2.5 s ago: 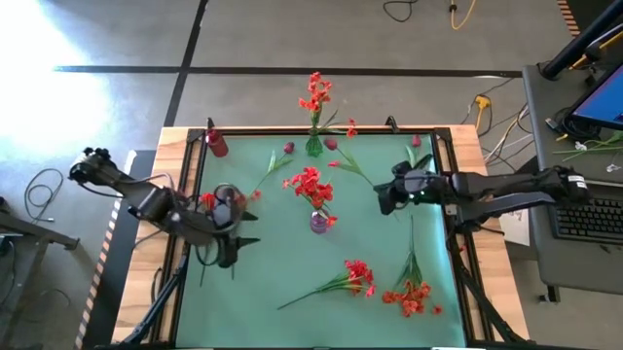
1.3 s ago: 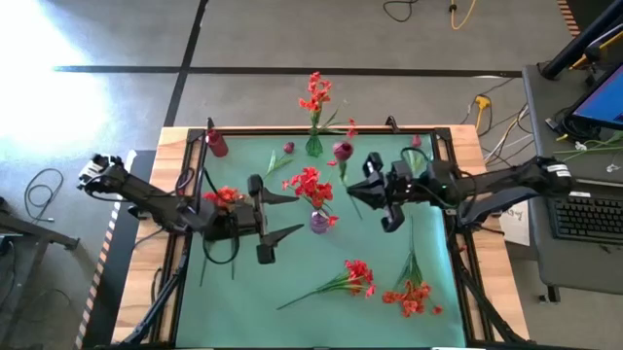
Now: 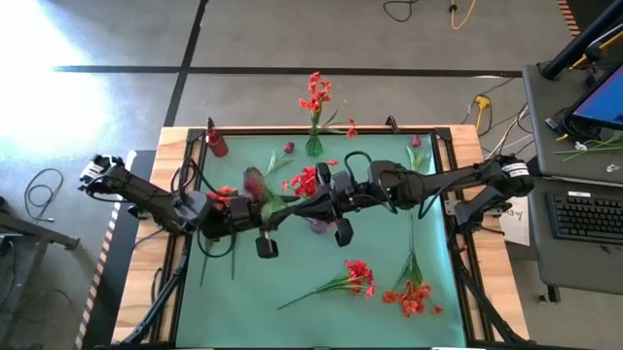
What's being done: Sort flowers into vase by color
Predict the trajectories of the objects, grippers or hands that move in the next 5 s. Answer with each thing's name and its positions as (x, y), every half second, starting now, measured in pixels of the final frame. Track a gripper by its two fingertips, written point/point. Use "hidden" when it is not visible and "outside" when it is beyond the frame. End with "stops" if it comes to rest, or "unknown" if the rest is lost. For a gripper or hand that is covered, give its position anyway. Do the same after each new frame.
dark red tulip: (268, 202) (239, 171) (211, 139) (199, 114) (200, 103) (201, 98) (202, 94) (201, 94) (203, 95) (206, 96) (209, 98)
robot's left gripper: (300, 198)/(301, 202) (285, 183)/(285, 184) (221, 125)/(221, 125) (209, 104)/(209, 104) (205, 105)/(205, 105) (203, 102)/(204, 102) (203, 95)/(203, 95) (201, 95)/(201, 95) (198, 98)/(198, 98) (200, 102)/(200, 102) (203, 105)/(204, 105)
robot's right gripper: (295, 212)/(295, 212) (300, 204)/(299, 191) (316, 191)/(316, 174) (313, 190)/(314, 173) (314, 191)/(315, 175) (314, 192)/(315, 176) (314, 192)/(316, 176) stops

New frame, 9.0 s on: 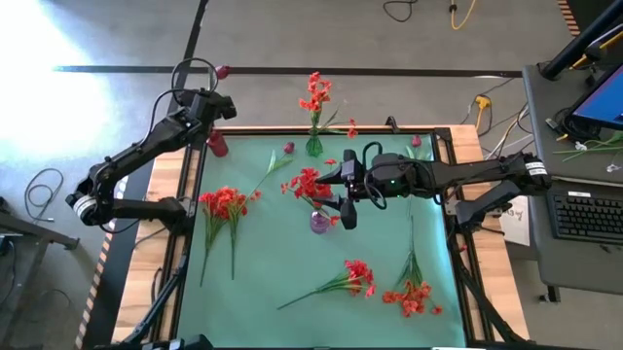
robot's left gripper: (203, 106)/(209, 104) (198, 107)/(213, 103) (198, 105)/(208, 104) (209, 98)/(209, 98) (205, 105)/(205, 105) (203, 105)/(207, 104) (200, 112)/(213, 112) (197, 117)/(213, 119) (207, 119)/(223, 124) (227, 173)/(238, 184) (243, 219)/(249, 234)
robot's right gripper: (314, 198)/(316, 183) (314, 198)/(316, 183) (314, 199)/(316, 183) (315, 200)/(317, 184) (315, 200)/(317, 184) (316, 200)/(317, 184) (316, 200)/(317, 184) (316, 200)/(317, 184) (325, 199)/(326, 183) (350, 221)/(350, 206) (381, 240)/(387, 228)

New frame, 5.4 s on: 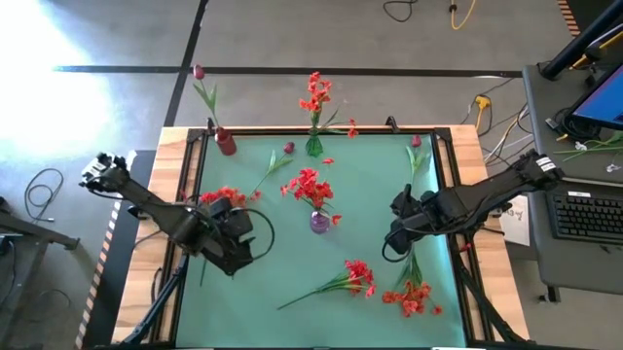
dark red tulip: (414, 169) (414, 169) (414, 169) (414, 169) (414, 169) (414, 169) (414, 169) (413, 169) (409, 158) (398, 143) (382, 166)
robot's left gripper: (249, 222)/(255, 237) (252, 215)/(257, 228) (247, 209)/(251, 218) (246, 192)/(251, 200) (238, 183)/(242, 192) (229, 162)/(236, 170) (231, 165)/(237, 173) (232, 166)/(238, 174) (234, 170)/(241, 178) (237, 171)/(243, 179) (274, 201)/(276, 213)
robot's right gripper: (398, 230)/(407, 219) (395, 231)/(404, 220) (395, 213)/(404, 205) (410, 175)/(422, 171) (410, 162)/(426, 161) (407, 167)/(421, 167) (411, 170)/(419, 170) (414, 168)/(415, 168) (409, 153)/(409, 153) (392, 140)/(392, 140) (378, 168)/(378, 167)

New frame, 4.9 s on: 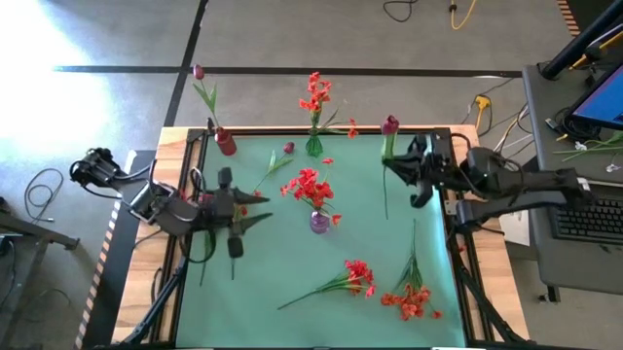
dark red tulip: (387, 157) (358, 203) (331, 219) (305, 234) (305, 235) (306, 237) (302, 236) (303, 235) (301, 235) (301, 234) (300, 230)
robot's left gripper: (270, 200)/(272, 212) (290, 202)/(293, 220) (302, 213)/(304, 233) (305, 220)/(306, 239) (307, 230)/(307, 248) (307, 234)/(307, 235) (297, 230)/(297, 236) (303, 218)/(302, 237) (304, 224)/(303, 234) (308, 218)/(306, 237) (307, 227)/(307, 229)
robot's right gripper: (382, 160)/(382, 160) (352, 207)/(352, 206) (318, 230)/(318, 230) (304, 236)/(304, 236) stops

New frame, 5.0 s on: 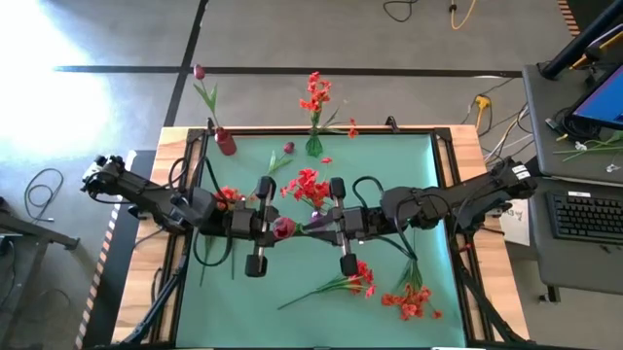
dark red tulip: (300, 230) (295, 226) (274, 199) (234, 159) (218, 122) (219, 98) (212, 91) (207, 90) (207, 90) (207, 90) (209, 96)
robot's left gripper: (307, 227)/(307, 229) (302, 224)/(302, 224) (280, 196)/(280, 196) (242, 160)/(242, 160) (220, 118)/(220, 118) (227, 93)/(227, 93) (214, 83)/(214, 83) (206, 83)/(206, 83) (206, 83)/(206, 83) (207, 84)/(208, 84) (205, 87)/(211, 88)
robot's right gripper: (301, 234)/(301, 234) (303, 237)/(302, 222) (311, 236)/(309, 214) (319, 231)/(317, 208) (331, 216)/(332, 193) (330, 198)/(331, 178) (331, 190)/(334, 170) stops

